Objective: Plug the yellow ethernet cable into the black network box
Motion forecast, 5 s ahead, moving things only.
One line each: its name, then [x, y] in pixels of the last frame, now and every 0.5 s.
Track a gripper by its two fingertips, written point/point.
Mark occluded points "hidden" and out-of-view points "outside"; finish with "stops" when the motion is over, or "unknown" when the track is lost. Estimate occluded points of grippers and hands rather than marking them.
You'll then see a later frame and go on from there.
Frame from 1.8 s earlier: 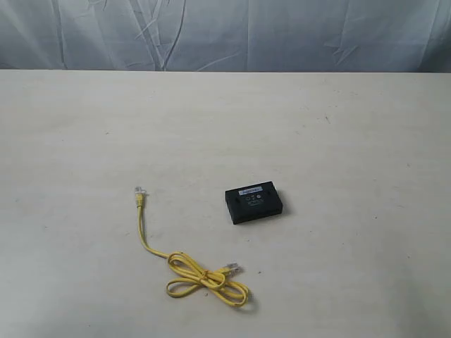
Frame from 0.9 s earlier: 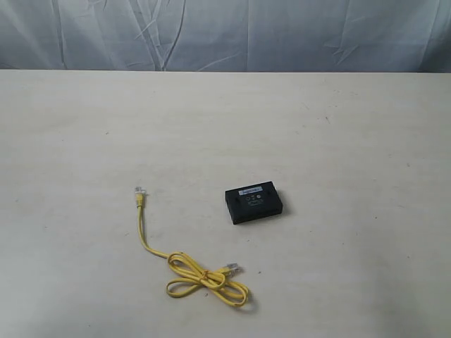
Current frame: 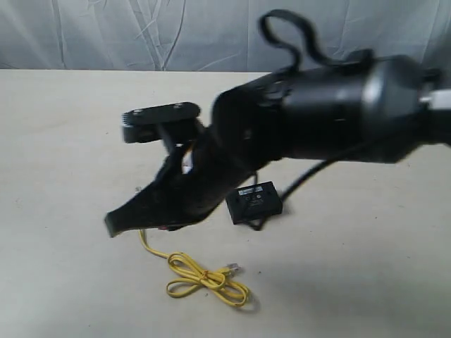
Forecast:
yellow ethernet cable: [195, 265] [197, 265] [198, 265] [199, 265] [274, 263] [349, 260] [386, 266] [379, 276] [383, 271] [375, 266] [370, 270]
robot's left gripper: outside outside outside outside outside outside outside outside outside [90, 141]/[90, 141] [215, 142]/[215, 142]
robot's right gripper: [165, 222]/[165, 222] [124, 214]/[124, 214] [126, 214]/[152, 207] [139, 218]/[143, 217] [156, 190]/[158, 189] [296, 195]/[298, 194] [309, 247]/[311, 245] [289, 260]/[291, 258] [299, 252]/[301, 251] [290, 239]/[292, 238] [283, 258]/[285, 257]

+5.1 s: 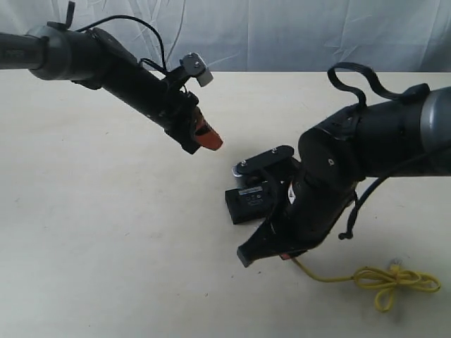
yellow ethernet cable: [369, 271] [359, 272] [369, 263] [381, 250] [375, 254] [379, 250] [382, 247] [381, 246] [391, 252] [383, 241] [378, 233]
robot's left gripper: [223, 149]/[223, 149] [236, 177]/[236, 177] [236, 185]/[236, 185] [228, 189]/[228, 189] [243, 194]/[243, 194] [242, 197]/[242, 197] [240, 201]/[240, 201] [239, 201]/[239, 201] [234, 199]/[234, 199] [231, 192]/[231, 192] [238, 192]/[238, 192]
robot's right gripper: [279, 257]/[281, 256] [266, 249]/[268, 248] [275, 237]/[276, 235] [295, 228]/[296, 227] [287, 233]/[289, 232] [292, 231]/[293, 229] [297, 228]/[299, 226] [295, 230]/[296, 228] [307, 236]/[308, 235] [295, 223]/[297, 221] [297, 223]/[298, 222]

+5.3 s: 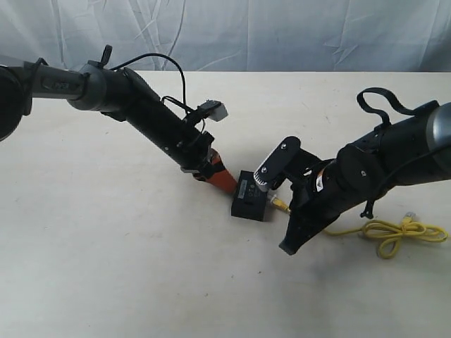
yellow ethernet cable: [376, 230] [372, 227] [368, 225] [364, 224] [360, 225] [357, 225] stops
robot's left gripper: [238, 192]/[238, 192] [238, 193]/[238, 193] [231, 195]/[231, 195] [231, 196]/[231, 196] [230, 199]/[230, 199] [230, 200]/[230, 200] [228, 199]/[228, 199] [81, 85]/[81, 85] outside stops
robot's right gripper: [293, 219]/[294, 218] [281, 222]/[282, 221] [297, 229]/[297, 227] [289, 235]/[290, 233] [284, 232]/[285, 230] [281, 231]/[282, 229] [265, 239]/[284, 214] [390, 149]/[391, 149] outside outside outside

